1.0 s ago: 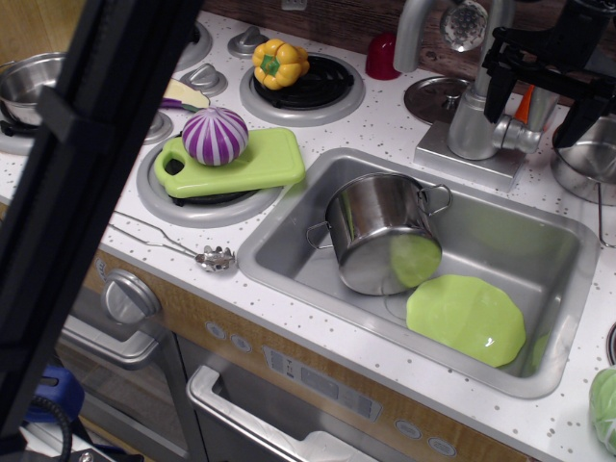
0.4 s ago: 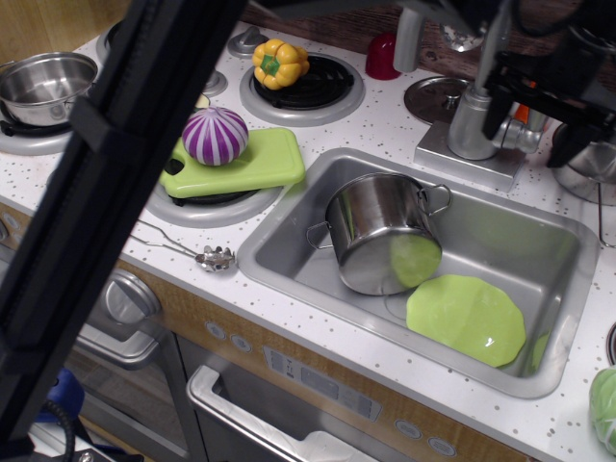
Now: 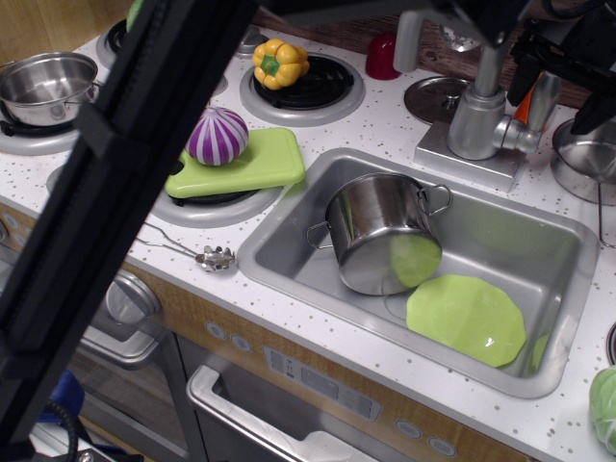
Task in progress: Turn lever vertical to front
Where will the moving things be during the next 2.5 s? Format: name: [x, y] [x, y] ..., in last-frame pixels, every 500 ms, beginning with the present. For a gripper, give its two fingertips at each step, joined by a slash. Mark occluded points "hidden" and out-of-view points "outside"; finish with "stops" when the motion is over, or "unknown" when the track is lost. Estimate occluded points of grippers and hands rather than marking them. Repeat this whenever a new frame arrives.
gray faucet lever: [536, 115] [536, 116] [537, 117] [529, 133] [523, 152] [522, 156]
black gripper: [513, 105]/[577, 134] [525, 88]/[578, 113] [526, 93]/[563, 109] [513, 127]/[550, 140] [501, 159]/[539, 168] [500, 164]/[538, 173]

